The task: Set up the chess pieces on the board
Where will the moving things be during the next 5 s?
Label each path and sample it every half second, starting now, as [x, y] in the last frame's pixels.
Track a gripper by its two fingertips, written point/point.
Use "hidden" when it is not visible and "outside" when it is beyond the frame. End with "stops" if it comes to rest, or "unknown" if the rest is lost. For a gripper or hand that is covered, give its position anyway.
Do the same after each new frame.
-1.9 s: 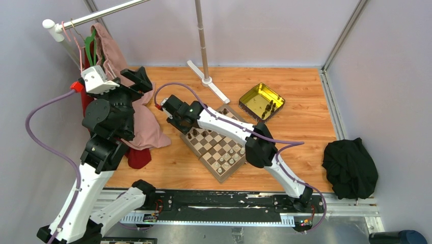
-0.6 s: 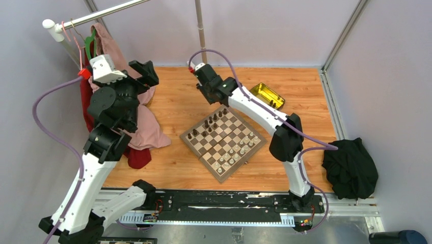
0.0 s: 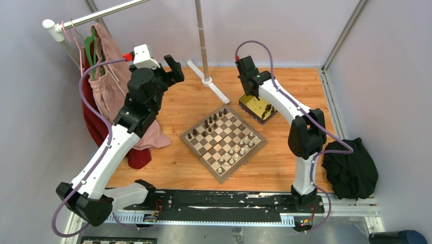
tall dark chess piece: [267, 108] [267, 108] [267, 108] [267, 108] [267, 108] [267, 108] [267, 107] [265, 106] [263, 104] [262, 101] [258, 98]
robot's left gripper: [157, 68]/[179, 63] [168, 73]/[189, 69] [169, 79]/[190, 76] [169, 82]/[190, 80] [169, 82]/[190, 80] [169, 82]/[190, 80] [169, 83]/[189, 80] [168, 85]/[189, 83] [167, 88]/[187, 85] [165, 89]/[186, 85] [161, 90]/[181, 85]
robot's right gripper: [252, 91]/[255, 90] [265, 93]/[269, 93] [265, 100]/[268, 100] [266, 103]/[270, 103] [267, 105]/[271, 105] [267, 106]/[270, 106] [267, 106]/[269, 106] [265, 105]/[267, 105] [264, 103]/[266, 103] [264, 101]/[266, 101] [258, 97]/[260, 96]

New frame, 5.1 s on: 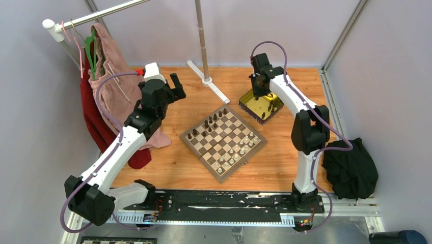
tall dark chess piece: [257, 98] [239, 99] hidden hidden hidden hidden [199, 126] stops
robot's left gripper: [160, 90]/[181, 84] [156, 93]/[176, 86] [151, 95]/[170, 86] [143, 96]/[163, 86] [142, 98]/[162, 88] stops
robot's right gripper: [257, 96]/[259, 96] [237, 98]/[239, 97] [216, 103]/[218, 102] [204, 114]/[205, 112] [200, 120]/[201, 118] [199, 123]/[200, 122] [199, 125]/[200, 124] stops

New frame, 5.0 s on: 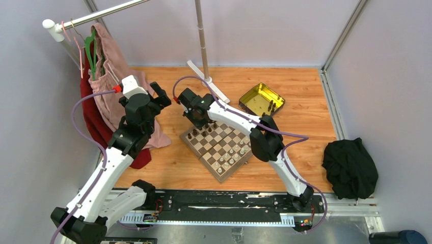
robot's left gripper: [143, 100]/[163, 90] [144, 100]/[164, 90] [144, 99]/[164, 90] [145, 99]/[164, 90] [145, 99]/[164, 90] [145, 99]/[164, 90] [144, 99]/[164, 90] [144, 93]/[164, 83] [148, 80]/[168, 70] [169, 78]/[188, 70] [177, 76]/[196, 69]
robot's right gripper: [200, 127]/[201, 125] [199, 127]/[201, 126] [199, 127]/[201, 126] [199, 127]/[201, 125] [199, 128]/[201, 125] [199, 128]/[201, 125] [199, 127]/[201, 124] [198, 123]/[202, 120] [216, 101]/[220, 98] [263, 95]/[268, 94] [270, 96]/[276, 96]

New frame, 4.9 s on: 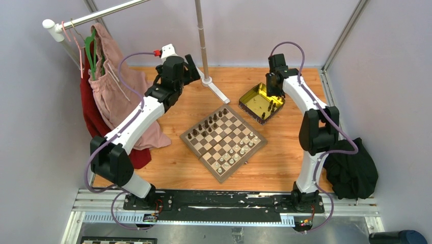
dark chess pawn: [271, 102] [271, 102] [271, 102] [271, 102] [271, 102] [271, 102] [271, 102] [270, 101] [269, 99] [264, 92] [255, 90]
robot's left gripper: [176, 76]/[195, 69] [176, 75]/[195, 68] [177, 73]/[195, 66] [177, 72]/[195, 65] [177, 72]/[195, 65] [177, 71]/[196, 65] [178, 71]/[196, 65] [177, 74]/[195, 67] [174, 74]/[193, 67] [169, 82]/[188, 75] [164, 89]/[183, 81]
robot's right gripper: [271, 96]/[276, 96] [268, 97]/[273, 97] [271, 97]/[275, 98] [270, 99]/[274, 99] [269, 99]/[274, 99] [270, 101]/[273, 102] [271, 101]/[272, 102] [269, 100]/[270, 100] [268, 98]/[269, 98] [263, 91]/[264, 91] [243, 96]/[244, 95]

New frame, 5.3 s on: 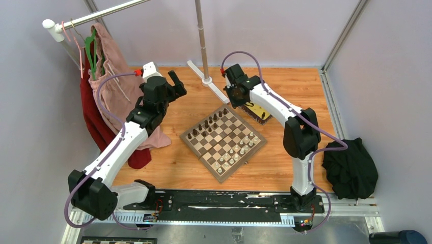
robot's left gripper: [163, 91]/[182, 83] [163, 93]/[181, 85] [163, 93]/[181, 85] [163, 93]/[181, 84] [164, 93]/[182, 85] [164, 94]/[183, 86] [164, 93]/[183, 85] [163, 94]/[182, 86] [161, 98]/[180, 90] [164, 101]/[182, 94] [171, 98]/[189, 91]
robot's right gripper: [235, 106]/[236, 105] [228, 113]/[229, 112] [226, 118]/[227, 117] [226, 119]/[226, 118] [224, 118]/[225, 117] [224, 117]/[225, 117] [222, 119]/[226, 116] [222, 118]/[226, 115] [222, 110]/[229, 106] [246, 102]/[255, 99] [266, 100]/[274, 100]

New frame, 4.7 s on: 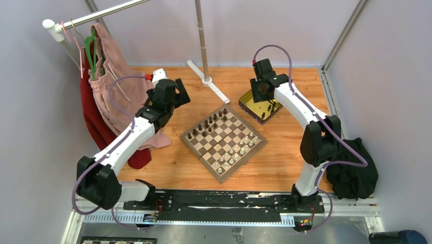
robot's left gripper: [166, 100]/[185, 93] [171, 96]/[190, 90] [172, 94]/[191, 89] [175, 92]/[193, 87] [175, 91]/[194, 86] [175, 91]/[194, 86] [173, 88]/[191, 83] [169, 92]/[188, 86] stops
robot's right gripper: [257, 100]/[266, 99] [266, 103]/[274, 103] [266, 106]/[273, 106] [267, 105]/[272, 105] [268, 106]/[270, 106] [269, 105]/[269, 105] [268, 98]/[268, 98] [251, 96]/[251, 96] [237, 103]/[237, 103] [232, 109]/[232, 109] [230, 112]/[230, 112]

